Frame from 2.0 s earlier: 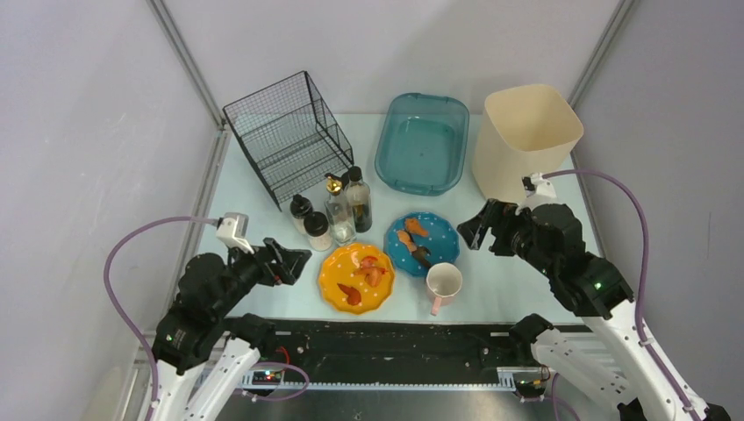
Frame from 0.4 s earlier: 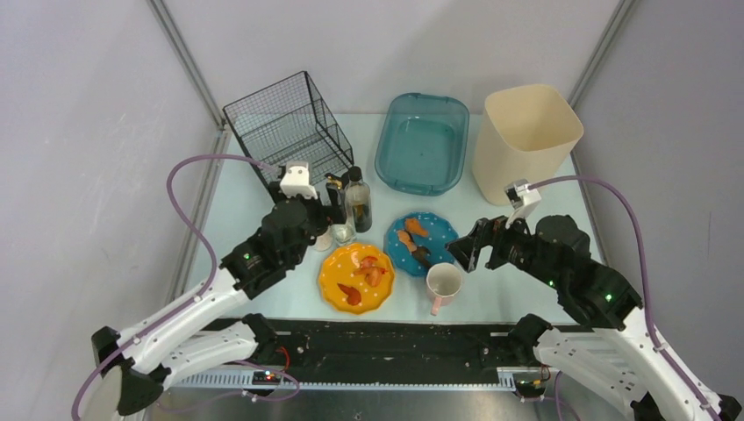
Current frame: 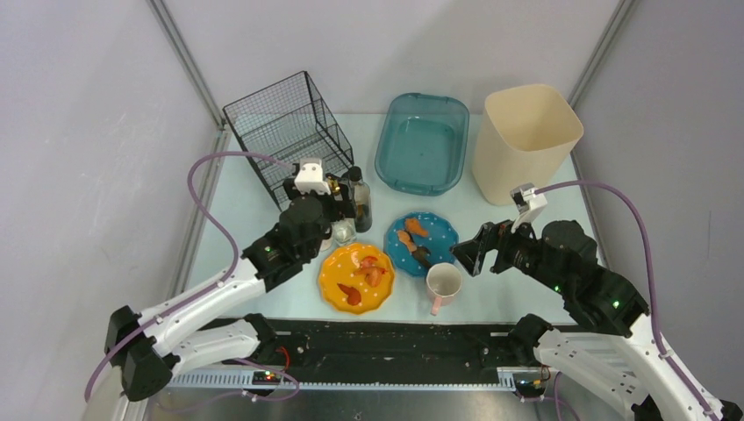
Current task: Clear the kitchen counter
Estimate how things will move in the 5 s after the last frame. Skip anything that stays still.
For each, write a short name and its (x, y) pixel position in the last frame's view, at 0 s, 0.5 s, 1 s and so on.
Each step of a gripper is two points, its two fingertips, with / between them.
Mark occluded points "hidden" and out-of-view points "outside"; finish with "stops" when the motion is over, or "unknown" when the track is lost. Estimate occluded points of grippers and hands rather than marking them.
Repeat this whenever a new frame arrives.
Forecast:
clear glass bottle with gold spout: (339, 214) (339, 214) (339, 214) (337, 214) (327, 203) (304, 174) (278, 140) (263, 96) (261, 76) (259, 79) (254, 94)
robot's left gripper: (318, 186)/(352, 186) (321, 190)/(350, 190) (322, 188)/(340, 187) (323, 187)/(334, 186) (314, 172)/(326, 172) (285, 129)/(299, 129) (258, 96)/(272, 94) (237, 52)/(249, 49) (238, 34)/(249, 30) (233, 41)/(243, 37) (237, 64)/(248, 61)
robot's right gripper: (450, 247)/(479, 236) (452, 248)/(480, 237) (454, 251)/(482, 240) (453, 253)/(481, 243) (451, 255)/(478, 243) (449, 254)/(474, 241) (445, 253)/(469, 240) (443, 258)/(463, 241) (435, 262)/(453, 243) (429, 265)/(446, 245) (427, 270)/(444, 249)

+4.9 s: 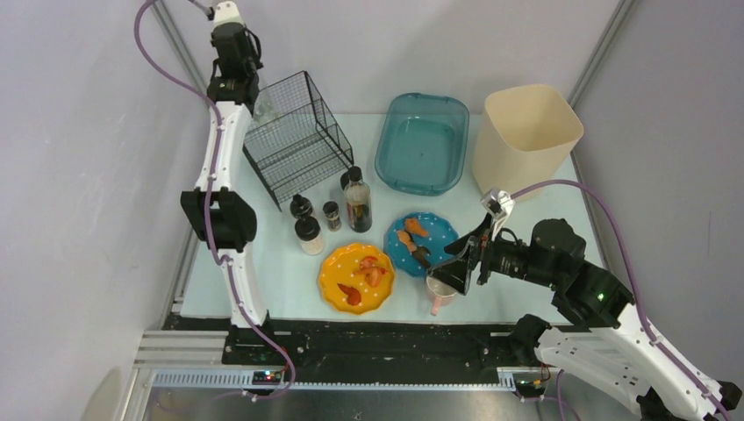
clear glass bottle with gold spout: (255, 90) (252, 118) hidden hidden hidden hidden (249, 131) stops
dark sauce bottle with black cap: (358, 201) (358, 201) (358, 201) (358, 201) (358, 201) (358, 201) (358, 201) (358, 201) (358, 201) (355, 190) (348, 170)
robot's left gripper: (235, 54)/(245, 50) (236, 87)/(246, 84) (235, 99)/(245, 96) (236, 111)/(249, 106) (224, 116)/(256, 102) (256, 117)/(290, 104) (316, 149)/(351, 146) (341, 178)/(377, 179) (345, 185)/(378, 186) (352, 180)/(365, 180) (353, 177)/(364, 178)
robot's right gripper: (427, 269)/(443, 248) (428, 275)/(444, 253) (426, 278)/(442, 257) (425, 280)/(441, 258) (426, 279)/(443, 258) (429, 274)/(450, 256) (443, 279)/(466, 263) (447, 282)/(471, 268) (448, 287)/(472, 273) (445, 291)/(468, 278) (444, 292)/(466, 279)

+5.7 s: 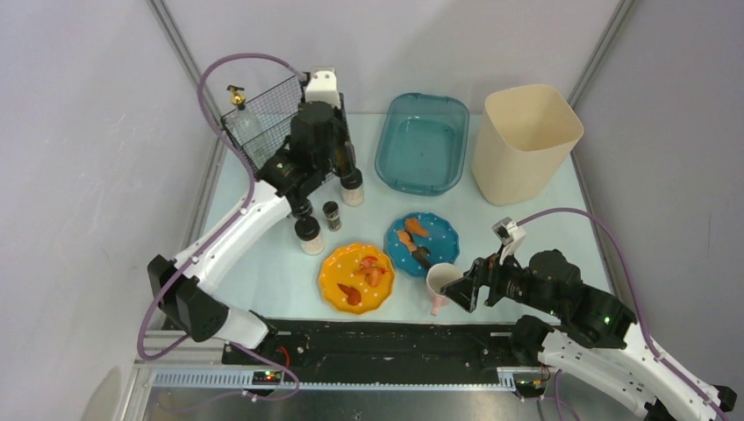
dark sauce bottle with black cap: (338, 141) (324, 117) hidden hidden hidden (291, 115) (290, 116) (288, 116) hidden (288, 116) (288, 116)
robot's left gripper: (326, 111)/(339, 111) (297, 66)/(310, 64) (292, 34)/(304, 33) (260, 36)/(272, 33) (269, 62)/(279, 59) (278, 92)/(288, 90) (269, 102)/(292, 94) (262, 93)/(295, 81) (283, 146)/(318, 136) (285, 203)/(318, 193) (286, 213)/(317, 203)
robot's right gripper: (441, 288)/(463, 274) (437, 287)/(458, 272) (430, 287)/(449, 269) (422, 281)/(441, 263) (420, 281)/(439, 263) (420, 282)/(440, 265) (423, 284)/(442, 267) (426, 284)/(448, 268) (438, 288)/(462, 274) (441, 291)/(467, 279) (440, 291)/(466, 280)

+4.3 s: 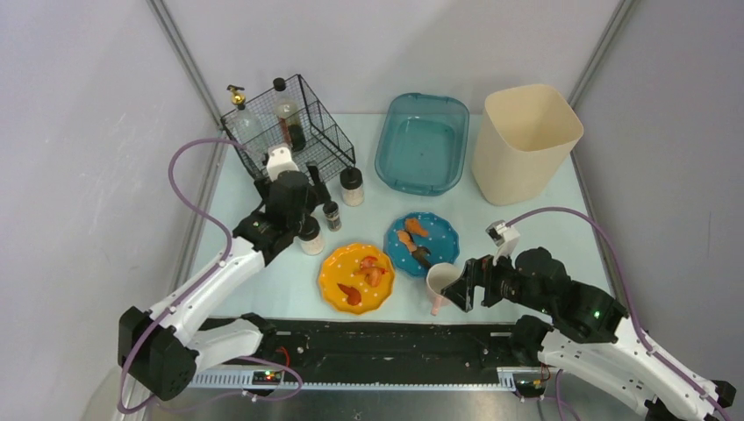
white shaker with pointed black lid: hidden hidden hidden (303, 214) (303, 214) (304, 197) (305, 159) (308, 125) (311, 114) (314, 128) (316, 134)
robot's left gripper: (286, 192)/(319, 182) (287, 212)/(318, 202) (286, 210)/(317, 200) (290, 209)/(315, 201) (290, 210)/(309, 205) (290, 193)/(310, 187) (288, 146)/(309, 140) (290, 110)/(312, 105) (294, 98)/(315, 92) (300, 114)/(319, 109) (303, 120)/(320, 115)

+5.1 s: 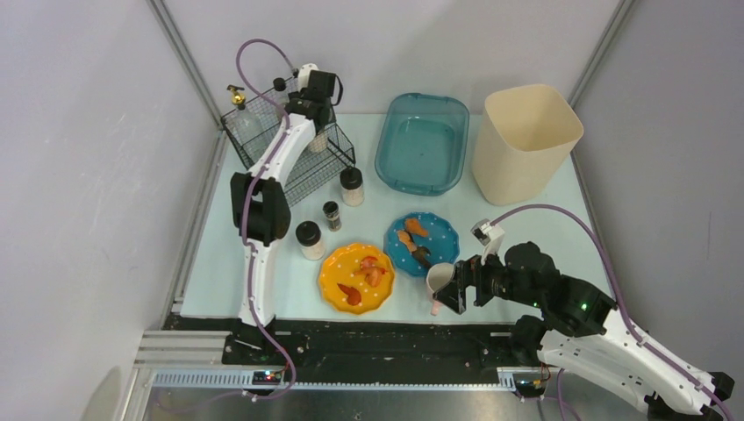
white jar with flat black lid: (310, 241) (310, 241) (310, 241) (310, 241) (310, 241) (310, 241) (310, 241) (310, 241) (310, 231) (308, 186) (295, 157)
robot's left gripper: (303, 121)/(321, 116) (302, 129)/(321, 122) (290, 130)/(319, 120) (289, 149)/(321, 139) (292, 205)/(325, 196) (284, 233)/(317, 224) (290, 238)/(322, 231) (298, 240)/(321, 236) (298, 229)/(321, 225) (295, 178)/(319, 172) (266, 146)/(290, 136)

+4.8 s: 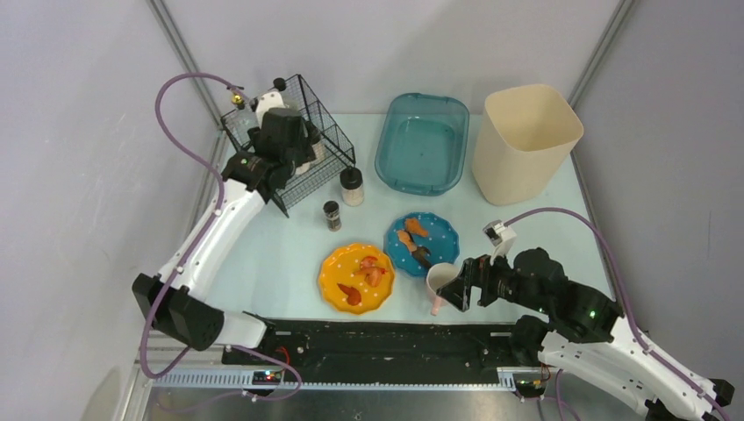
white jar with flat black lid: (295, 157) hidden (279, 147) (284, 154) (287, 160) stops
robot's left gripper: (278, 155)/(302, 147) (254, 139)/(277, 129) (259, 143)/(279, 132) (269, 154)/(288, 143) (273, 155)/(291, 144) (267, 158)/(292, 142) (260, 154)/(290, 138) (286, 145)/(321, 134) (332, 166)/(367, 164) (341, 181)/(373, 181) (335, 181)/(366, 180)
robot's right gripper: (437, 290)/(461, 278) (438, 292)/(460, 279) (439, 293)/(461, 279) (440, 294)/(462, 280) (440, 294)/(463, 280) (440, 293)/(463, 279) (441, 291)/(464, 278) (445, 291)/(470, 280) (449, 290)/(474, 280) stops

